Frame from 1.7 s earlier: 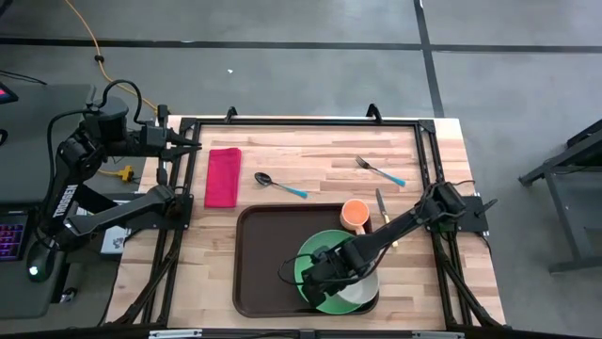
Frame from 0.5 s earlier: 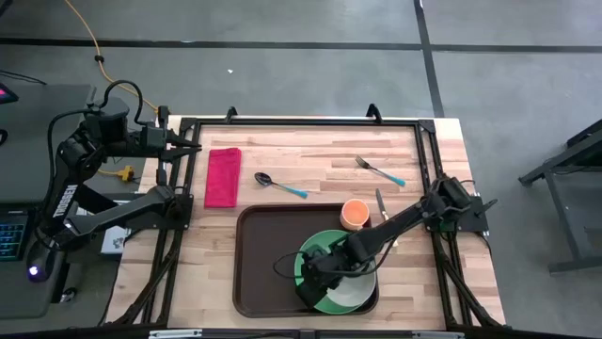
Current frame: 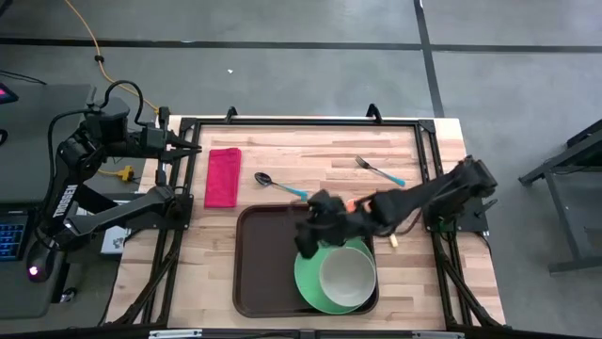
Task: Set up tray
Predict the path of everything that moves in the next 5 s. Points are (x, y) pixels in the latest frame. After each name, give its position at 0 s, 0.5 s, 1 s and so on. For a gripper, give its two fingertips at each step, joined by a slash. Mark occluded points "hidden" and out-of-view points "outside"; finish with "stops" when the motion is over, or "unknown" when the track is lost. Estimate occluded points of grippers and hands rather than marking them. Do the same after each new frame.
robot's left gripper: (202, 147)/(202, 152) (202, 143)/(202, 147) (199, 133)/(200, 137) (186, 128)/(189, 130) (203, 153)/(205, 154) (213, 159)/(216, 160) (207, 153)/(210, 154) (207, 150)/(219, 152) (204, 153)/(219, 156) (209, 157)/(225, 160) (212, 158)/(226, 160)
robot's right gripper: (295, 224)/(295, 223) (352, 154)/(352, 154) (425, 121)/(425, 121) (438, 133)/(438, 133) (435, 134)/(435, 134) stops

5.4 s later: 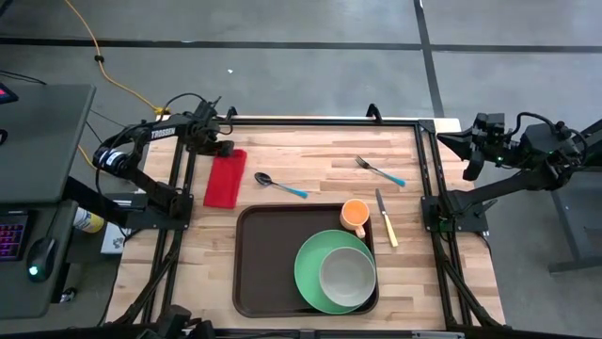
red cloth napkin: (225, 178) (226, 179) (226, 178) (226, 173) (227, 162) (229, 151) (226, 144) (218, 146) (216, 154) (219, 164) (236, 153)
robot's left gripper: (219, 157)/(229, 159) (221, 157)/(226, 158) (223, 161)/(223, 161) (224, 161)/(224, 161) (228, 149)/(228, 149) (224, 134)/(224, 134) (212, 133)/(212, 133) (197, 137)/(197, 138) (197, 143)/(197, 143) (199, 148)/(199, 148) (215, 138)/(215, 138)

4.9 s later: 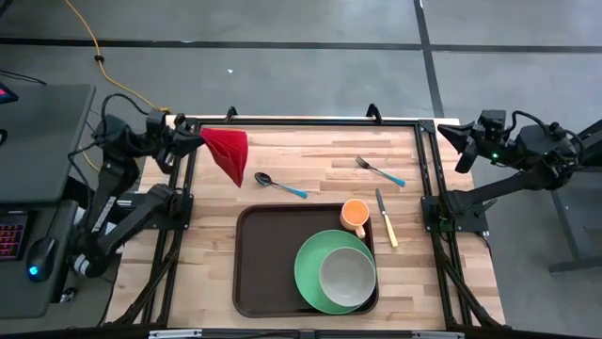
red cloth napkin: (228, 153) (267, 157) (280, 179) (276, 184) (277, 212) (264, 212) (268, 231) (277, 252) (278, 263) (279, 256) (278, 253)
robot's left gripper: (210, 138)/(210, 139) (254, 144)/(254, 144) (269, 166)/(269, 166) (266, 175)/(266, 176) (267, 201)/(267, 201) (251, 206)/(251, 207) (254, 227)/(254, 227) (264, 257)/(264, 257) (266, 266)/(266, 266) (269, 254)/(269, 254) (276, 245)/(276, 245)
robot's right gripper: (433, 127)/(433, 127) (432, 128)/(432, 128) (431, 130)/(431, 130) (429, 134)/(429, 134) (428, 137)/(428, 137) (428, 139)/(428, 139) (427, 143)/(427, 143) (425, 152)/(425, 152) stops

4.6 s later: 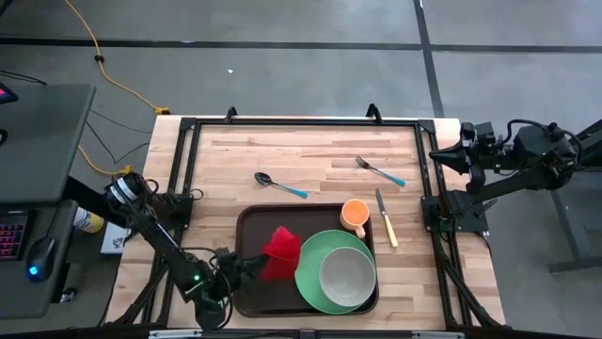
red cloth napkin: (279, 254) (277, 252) (275, 250) (273, 250) (270, 253) (269, 257) (268, 263) stops
robot's left gripper: (270, 253)/(270, 253) (276, 239)/(276, 239) (268, 223)/(268, 223) (255, 225)/(255, 225) (258, 225)/(258, 225) (259, 231)/(259, 231) (258, 238)/(258, 238) (256, 237)/(257, 238) (255, 235)/(259, 240) (249, 230)/(257, 239) (248, 225)/(255, 232)

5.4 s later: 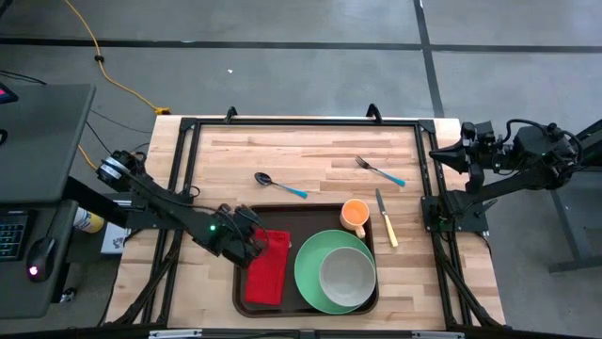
robot's left gripper: (255, 224)/(255, 224) (267, 244)/(267, 244) (263, 243)/(264, 243) (267, 243)/(267, 243) (269, 234)/(269, 234) (268, 237)/(269, 238) (271, 242)/(271, 242) (266, 234)/(266, 234) (270, 233)/(272, 234) (280, 213)/(285, 217) (261, 173)/(265, 177)

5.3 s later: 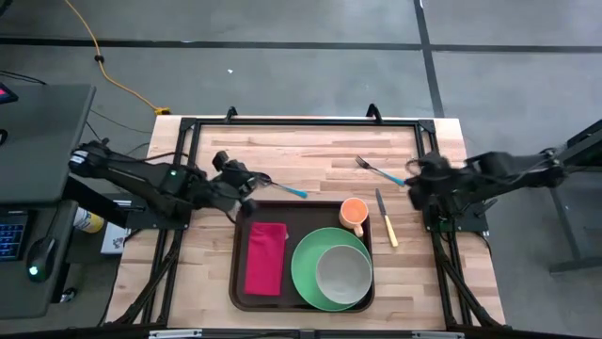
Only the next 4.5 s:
robot's left gripper: (256, 171)/(259, 176) (246, 176)/(247, 182) (224, 176)/(224, 182) stops
robot's right gripper: (403, 182)/(403, 182) (390, 197)/(390, 197) (387, 209)/(390, 208) (389, 210)/(400, 207) (382, 226)/(392, 224) (383, 230)/(393, 229) (378, 233)/(385, 231) (374, 232)/(381, 230) stops

